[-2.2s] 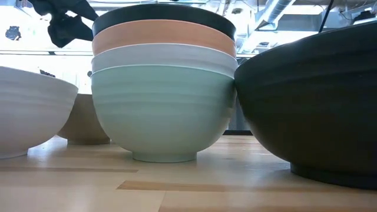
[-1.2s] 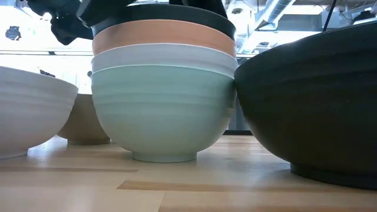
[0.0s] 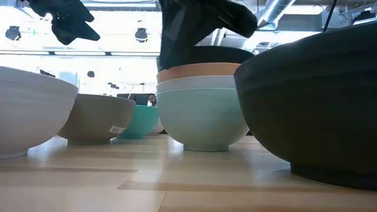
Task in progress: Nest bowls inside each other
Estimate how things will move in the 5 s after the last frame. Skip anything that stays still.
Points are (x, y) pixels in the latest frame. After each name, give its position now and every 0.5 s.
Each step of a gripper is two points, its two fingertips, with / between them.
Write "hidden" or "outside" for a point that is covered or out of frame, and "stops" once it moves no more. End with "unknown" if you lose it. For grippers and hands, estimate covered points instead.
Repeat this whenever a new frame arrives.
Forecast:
robot's left gripper: (98, 38)/(92, 21) (97, 38)/(91, 20) (94, 4)/outside (92, 3)/outside (93, 3)/outside (89, 14)/outside stops
robot's right gripper: (159, 60)/(160, 60) outside outside outside outside outside outside stops

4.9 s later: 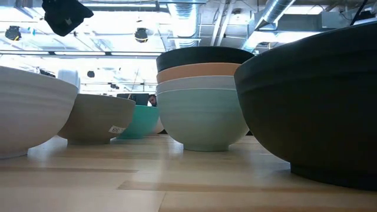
off-white bowl: hidden hidden hidden (266, 1) (232, 18) (199, 34) (205, 45) (209, 58) (210, 63) (211, 67) (212, 71)
black ribbed bowl: (345, 106) (341, 106) (332, 107) stops
robot's right gripper: outside outside outside outside (233, 19)/(235, 20) (236, 55)/(241, 57) (238, 57)/(243, 59) (241, 61)/(246, 62) (232, 49)/(255, 56) (268, 32)/(288, 38) (355, 19)/outside

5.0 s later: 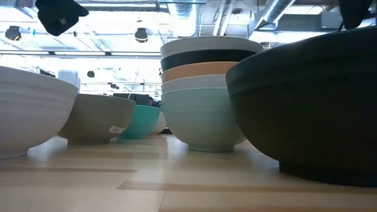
black ribbed bowl: (332, 107) (332, 107) (327, 100) (294, 68) (225, 11) (215, 24) (217, 41) (218, 48) (220, 54) stops
robot's left gripper: (86, 13)/outside (82, 12)/outside (82, 13)/outside (82, 13)/outside (87, 15)/outside (83, 12)/outside (80, 10)/outside (80, 10)/outside (80, 11)/outside (88, 1)/outside (132, 5)/outside
robot's right gripper: (355, 19)/outside (361, 81)/outside outside outside outside (246, 39)/(251, 41) (251, 42)/(257, 44) (247, 42)/(253, 44) (237, 43)/(264, 50) outside/(240, 13) outside

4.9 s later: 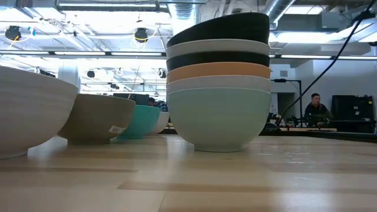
white bowl: (151, 122) (151, 122) (151, 122) (151, 122) (151, 122) (152, 122) (156, 109) (183, 46) (205, 24) (222, 31) (218, 40)
teal bowl: (131, 122) (131, 122) (131, 122) (131, 122) (131, 122) (129, 122) (124, 122) stops
brown bowl with sticker: (90, 119) (90, 119) (90, 119) (90, 119) (89, 119) (87, 119) (82, 118) stops
robot's left gripper: outside (128, 85)/(136, 83) (133, 107)/(142, 104) (130, 111)/(139, 108) (129, 118)/(138, 115) (133, 116)/(134, 116) (135, 112)/(135, 112) (161, 62)/(161, 62) (184, 17)/(184, 17) (205, 45)/(205, 45) (197, 49)/(198, 49)

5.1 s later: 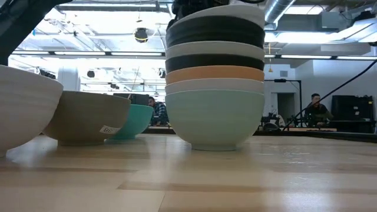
teal bowl: (124, 122) (124, 122) (124, 122) (124, 122) (124, 122) (124, 122) (124, 122) (124, 122) (124, 122) (127, 114) (137, 85)
robot's left gripper: (193, 50)/(194, 49) (198, 49)/(199, 48) (194, 40)/(195, 39) (178, 37)/(179, 37) (163, 55)/(167, 55) (124, 94)/(133, 95) (115, 102)/(119, 102) (120, 112)/(125, 111) (109, 121)/(113, 121) (111, 120)/(112, 120) (127, 84)/(127, 84)
robot's right gripper: outside outside outside outside outside outside outside/(312, 1) outside/(310, 1) outside stops

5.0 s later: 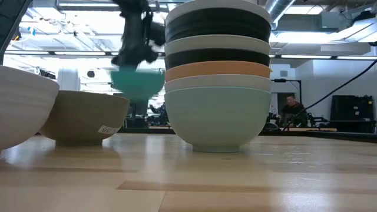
teal bowl: (137, 85) (184, 3) (204, 4) (204, 9) (208, 18) (213, 22) (217, 19) (218, 21) (217, 22) (218, 27) (216, 28)
robot's left gripper: (127, 84)/(127, 84) outside (187, 34)/(187, 34) (184, 27)/(184, 27) (188, 34)/(189, 33) (186, 38)/(195, 28) (192, 32)/(192, 32) (191, 18)/(193, 14) (189, 28)/(191, 26) (190, 39)/(192, 37) (190, 38)/(192, 35)
robot's right gripper: outside outside/(306, 7) outside/(306, 4) outside outside/(307, 1) outside/(307, 1) outside/(308, 2) stops

